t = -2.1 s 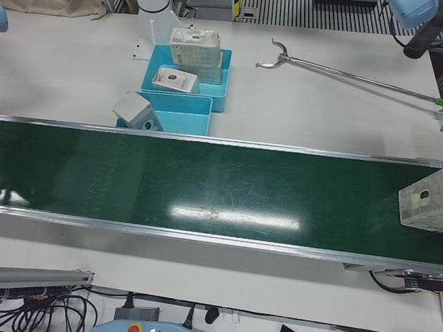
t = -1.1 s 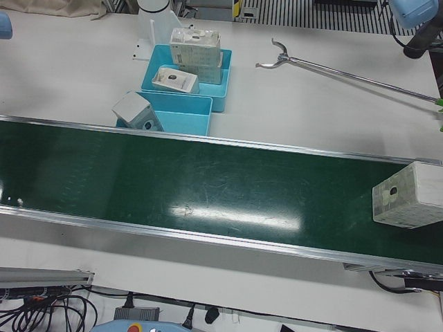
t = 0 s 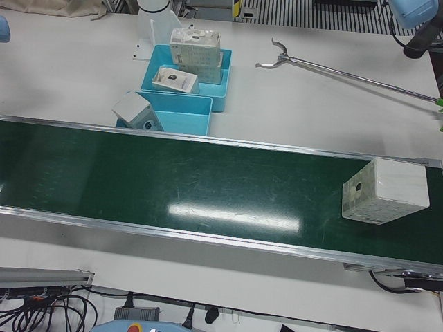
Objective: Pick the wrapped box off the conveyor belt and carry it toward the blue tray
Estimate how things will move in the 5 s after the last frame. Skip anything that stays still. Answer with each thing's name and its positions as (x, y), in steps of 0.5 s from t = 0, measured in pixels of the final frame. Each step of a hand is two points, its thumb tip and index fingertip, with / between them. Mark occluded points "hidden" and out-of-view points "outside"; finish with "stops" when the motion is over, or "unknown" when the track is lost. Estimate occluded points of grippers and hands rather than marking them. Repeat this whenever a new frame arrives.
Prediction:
large plastic-wrapped white box: (384, 191) (369, 189) (354, 188) (339, 186) (324, 184) (309, 183) (294, 181) (280, 179) (265, 177) (249, 175) (234, 174)

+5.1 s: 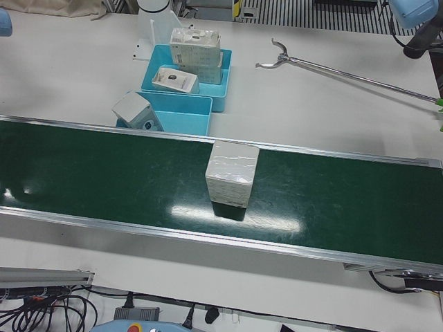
large plastic-wrapped white box: (232, 174) (217, 172) (202, 170) (188, 168) (174, 167) (161, 165) (148, 164) (134, 162) (121, 161) (108, 159) (96, 158)

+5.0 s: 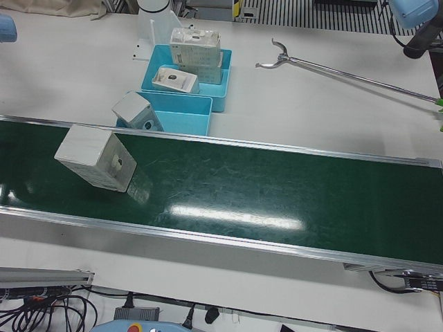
large plastic-wrapped white box: (97, 158) (84, 156) (71, 154) (58, 153) (46, 151) (34, 150) (22, 148) (11, 147) (6, 146) (2, 145) (1, 140)

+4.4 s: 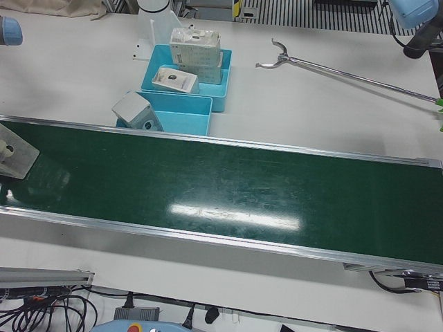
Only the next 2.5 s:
large plastic-wrapped white box: (2, 146) (1, 141) (1, 136) (18, 92) (62, 74) (121, 83)
white five-fingered robot hand: outside outside outside (2, 29)/(8, 84) (45, 35)/(46, 79) (122, 45)/(113, 71)

